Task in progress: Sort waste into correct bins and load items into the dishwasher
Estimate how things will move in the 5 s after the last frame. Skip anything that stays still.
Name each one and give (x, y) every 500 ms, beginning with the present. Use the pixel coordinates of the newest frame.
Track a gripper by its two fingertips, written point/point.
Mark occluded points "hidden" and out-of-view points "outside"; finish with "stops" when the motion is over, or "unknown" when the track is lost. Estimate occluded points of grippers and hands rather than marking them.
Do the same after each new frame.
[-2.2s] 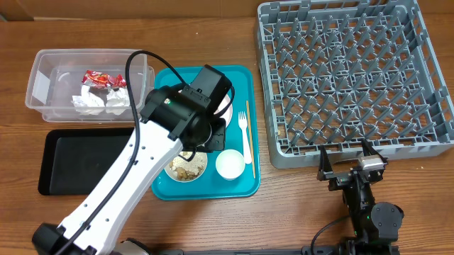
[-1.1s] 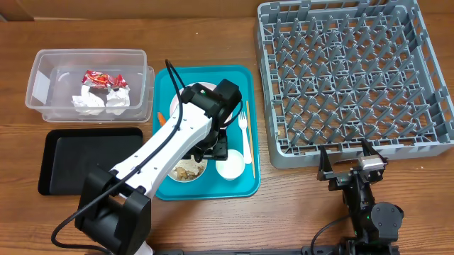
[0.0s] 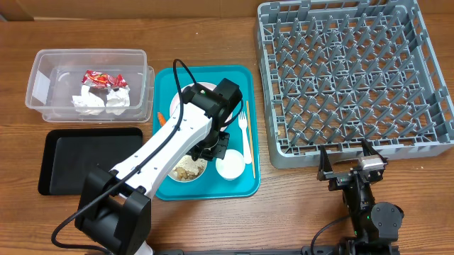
white bowl: (186, 161) (186, 161) (186, 161) (186, 161) (186, 161) (186, 161) (186, 161) (185, 160) (184, 161) (182, 161) (183, 152)
robot's left gripper: (203, 157)/(205, 157) (203, 151)/(212, 152) (199, 153)/(210, 152) (201, 153)/(211, 152) (201, 155)/(210, 154) (201, 155)/(211, 154) (203, 157)/(208, 156) (205, 157)/(206, 157) (203, 160)/(204, 160) (202, 162)/(202, 162) (204, 153)/(205, 153)

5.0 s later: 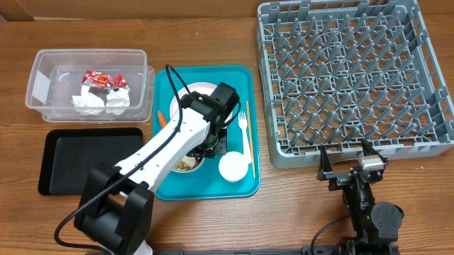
white bowl: (183, 152) (157, 146) (131, 141) (99, 152) (82, 160) (76, 159) (84, 155) (103, 150) (106, 146) (105, 145) (98, 143)
rice and peanut scraps: (184, 157) (157, 151) (131, 145) (100, 156) (84, 164) (78, 163) (85, 159) (103, 155) (103, 153) (101, 153) (95, 157)
robot's left gripper: (204, 153)/(205, 153) (193, 146)/(193, 146) (150, 135)/(150, 135) (111, 140)/(111, 140) (101, 147)/(101, 147) (94, 146)/(95, 146) (97, 145)/(97, 145) (125, 144)/(126, 144) (117, 137)/(117, 137) (115, 142)/(115, 142) (100, 139)/(100, 139)

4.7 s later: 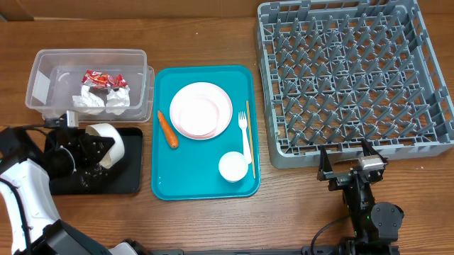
white bowl: (106, 145) (93, 142) (96, 139) (99, 137) (101, 136) (101, 136) (102, 137) (99, 132) (100, 130) (117, 151) (97, 159)
rice and peanut scraps: (101, 154) (91, 159) (95, 162) (100, 167) (102, 169) stops
robot's left gripper: (112, 141)/(112, 141) (97, 139)/(97, 139) (100, 138)/(100, 138) (102, 136)/(102, 136) stops

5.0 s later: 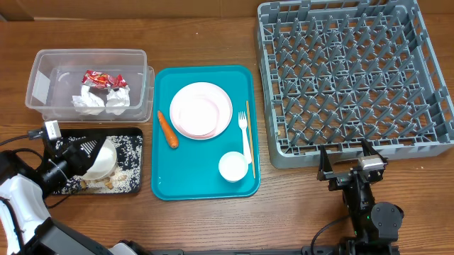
white bowl: (97, 159) (96, 159) (96, 159) (96, 159) (93, 158) (89, 157) (88, 157) (92, 157) (92, 157) (90, 150) (92, 143)
robot's left gripper: (104, 136)/(104, 136) (99, 134)/(102, 132) (111, 134)/(146, 128) (110, 142)/(129, 137) (103, 154)/(126, 146) (105, 153)/(124, 147) (103, 155)/(123, 148) (106, 158)/(123, 152) (109, 157)/(115, 154) (112, 156)/(112, 156) (108, 137)/(108, 137)

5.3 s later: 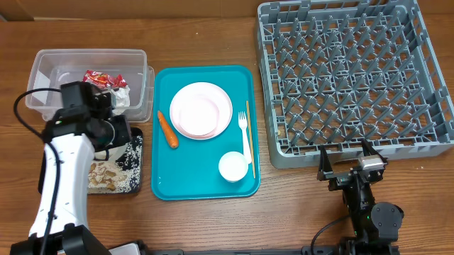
white bowl: (105, 140) (109, 136) (101, 128) (95, 122) (93, 122) (93, 122) (96, 124) (102, 121) (130, 100) (175, 90) (186, 90)
robot's left gripper: (123, 135)/(123, 135) (115, 134)/(115, 134) (99, 130)/(99, 130) (94, 126)/(94, 126) (91, 124)/(91, 124) (88, 122)/(88, 122) (89, 123)/(89, 123) (96, 122)/(96, 122) (132, 100)/(132, 100) (201, 91)/(202, 91) (207, 94)/(207, 94)

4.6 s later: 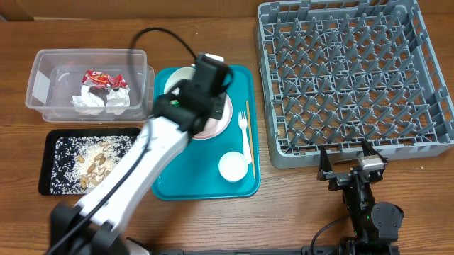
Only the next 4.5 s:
white bowl: (185, 89) (187, 90) (191, 96) (195, 102) (199, 108) (200, 112) stops
robot's left gripper: (202, 92)/(205, 93) (209, 94)/(210, 94) (219, 103)/(219, 103) (219, 113)/(219, 113) (209, 114)/(226, 119) (178, 99)/(211, 102) (165, 128)/(192, 124) (157, 137)/(169, 131) (158, 146)/(172, 138) (158, 150)/(175, 140)

